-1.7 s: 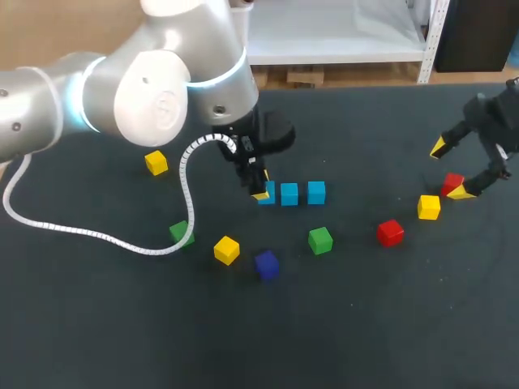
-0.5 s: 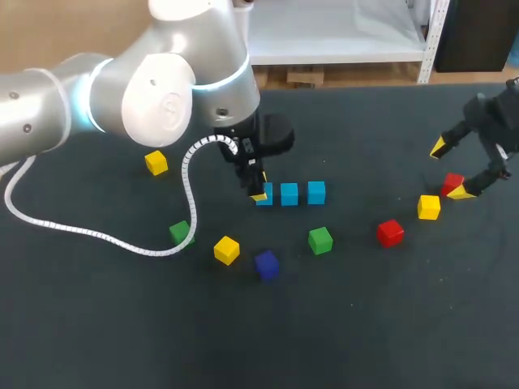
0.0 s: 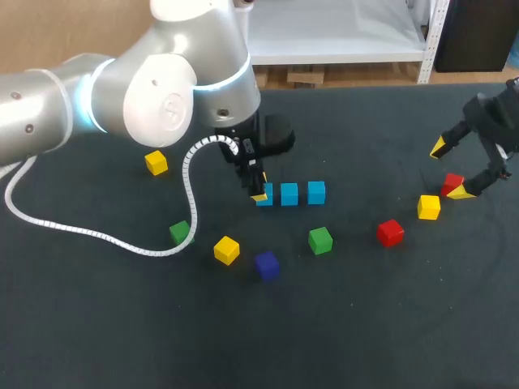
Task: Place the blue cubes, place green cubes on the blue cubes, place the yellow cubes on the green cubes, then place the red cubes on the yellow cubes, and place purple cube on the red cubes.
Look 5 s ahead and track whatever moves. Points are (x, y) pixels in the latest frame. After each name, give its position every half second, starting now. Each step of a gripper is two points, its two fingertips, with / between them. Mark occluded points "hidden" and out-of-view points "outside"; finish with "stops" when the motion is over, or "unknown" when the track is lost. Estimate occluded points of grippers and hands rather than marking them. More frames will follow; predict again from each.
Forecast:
robot's left gripper: (262, 185)/(262, 197) (261, 186)/(261, 198) (261, 185)/(261, 197) (261, 185)/(261, 196) (261, 185)/(261, 197) (260, 183)/(261, 202) (259, 171)/(259, 204) (235, 147)/(228, 183) (207, 139)/(200, 177) (181, 119)/(169, 160) (152, 106)/(139, 149)

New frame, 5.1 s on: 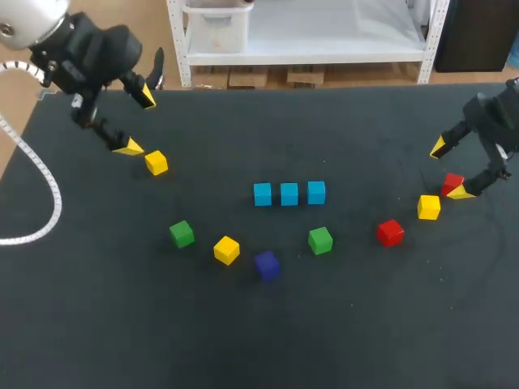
green cube: (320, 241) (320, 241) (320, 241) (320, 241) (320, 241) (320, 241) (320, 241) (320, 241) (319, 227) (318, 210) (315, 192)
robot's right gripper: (450, 195)/(435, 157) (450, 195)/(435, 157) (448, 190)/(432, 151) (415, 189)/(384, 152) (356, 219)/(328, 180) (344, 243)/(322, 203) (343, 258)/(322, 217) (337, 256)/(317, 219) (327, 243)/(320, 230) (325, 217)/(320, 203) (323, 197)/(322, 183)

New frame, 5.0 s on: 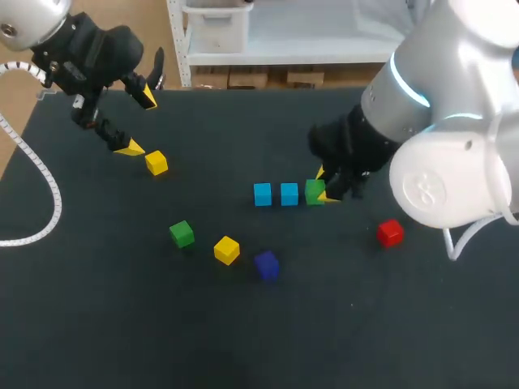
green cube: (315, 192) (308, 181) stops
robot's right gripper: (323, 197)/(322, 183) (316, 186)/(315, 172) (313, 187)/(312, 173) (311, 186)/(311, 172) (311, 187)/(311, 173) (312, 186)/(311, 172) (312, 186)/(312, 172) (310, 187)/(310, 170) (312, 196)/(311, 164) (314, 196)/(313, 156) (315, 190)/(313, 151)

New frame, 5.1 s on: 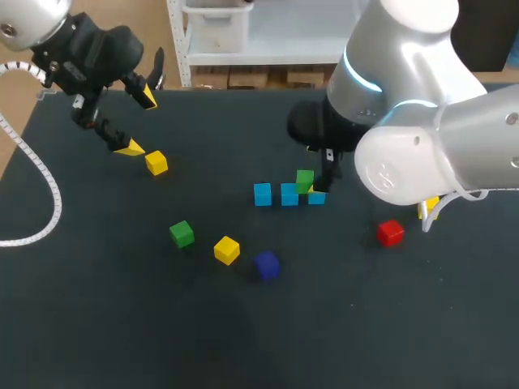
robot's left gripper: (151, 107)/(139, 150) (151, 107)/(139, 150) (151, 107)/(139, 150) (151, 107)/(139, 150) (151, 107)/(139, 150) (151, 107)/(139, 150) (151, 107)/(139, 150) (164, 109)/(145, 154) (178, 144)/(140, 185) (196, 187)/(144, 212) (202, 193)/(150, 211)
robot's right gripper: (315, 190)/(313, 151) (314, 188)/(312, 149) (311, 187)/(308, 149) (336, 187)/(333, 146) (386, 213)/(382, 170) (430, 209)/(426, 167) (445, 209)/(440, 165) stops

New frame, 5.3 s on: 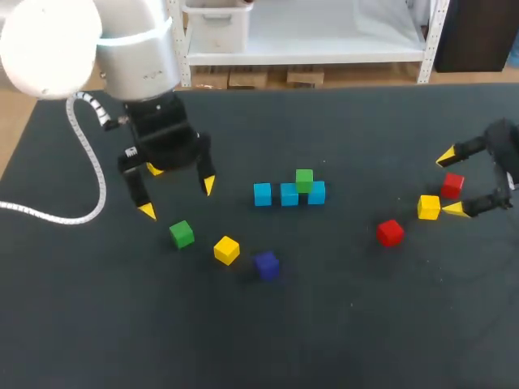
green cube: (182, 234) (182, 234) (182, 234) (182, 234) (182, 234) (183, 235) (193, 203) (225, 175) (255, 171) (277, 174) (275, 178)
robot's left gripper: (206, 193)/(156, 214) (200, 204)/(154, 230) (200, 214)/(155, 240) (205, 219)/(162, 244) (196, 222)/(161, 241) (190, 230)/(176, 238) (194, 193)/(185, 205) (222, 165)/(217, 178) (262, 164)/(262, 176) (272, 170)/(274, 181) (268, 173)/(271, 184)

